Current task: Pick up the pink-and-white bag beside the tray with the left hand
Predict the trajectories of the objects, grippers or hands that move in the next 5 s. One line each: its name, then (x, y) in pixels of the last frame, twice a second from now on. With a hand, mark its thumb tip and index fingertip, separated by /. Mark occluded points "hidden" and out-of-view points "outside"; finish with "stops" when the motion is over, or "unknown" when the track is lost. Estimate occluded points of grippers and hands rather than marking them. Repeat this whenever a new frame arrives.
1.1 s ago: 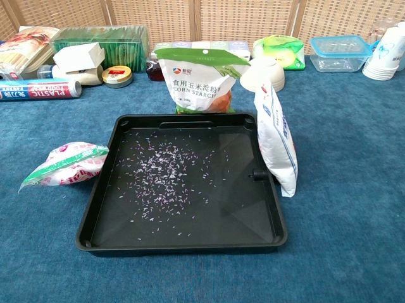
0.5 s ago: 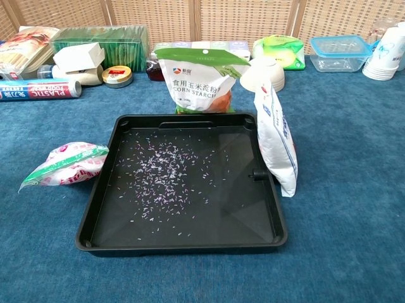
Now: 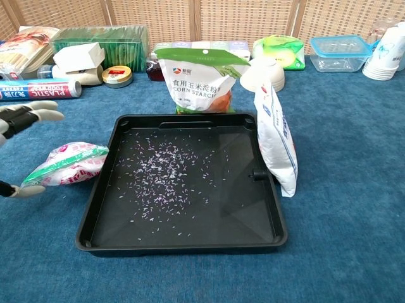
pink-and-white bag with green strip: (68, 164) (68, 164) (71, 159) (67, 145) (57, 128) (63, 120) (76, 110) (86, 106) (89, 102) (90, 100) (76, 81)
left robot hand: (44, 189)/(63, 116) (65, 190)/(82, 125) (73, 181)/(82, 131) (68, 165)/(72, 127) (59, 145)/(69, 112) (63, 127)/(81, 107) (78, 105)/(95, 97) (89, 94)/(106, 91) (92, 89)/(111, 87) (93, 87)/(111, 86) (76, 85)/(93, 68)

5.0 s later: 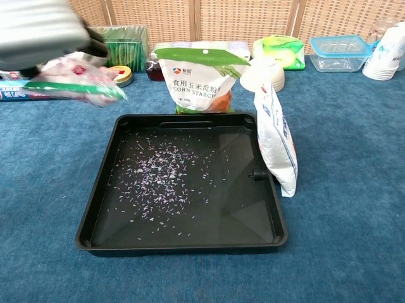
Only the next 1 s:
pink-and-white bag with green strip: (76, 81) (45, 106) (54, 137)
left robot hand: (76, 85)/(93, 68) (53, 124)/(58, 88) (58, 157)/(66, 117)

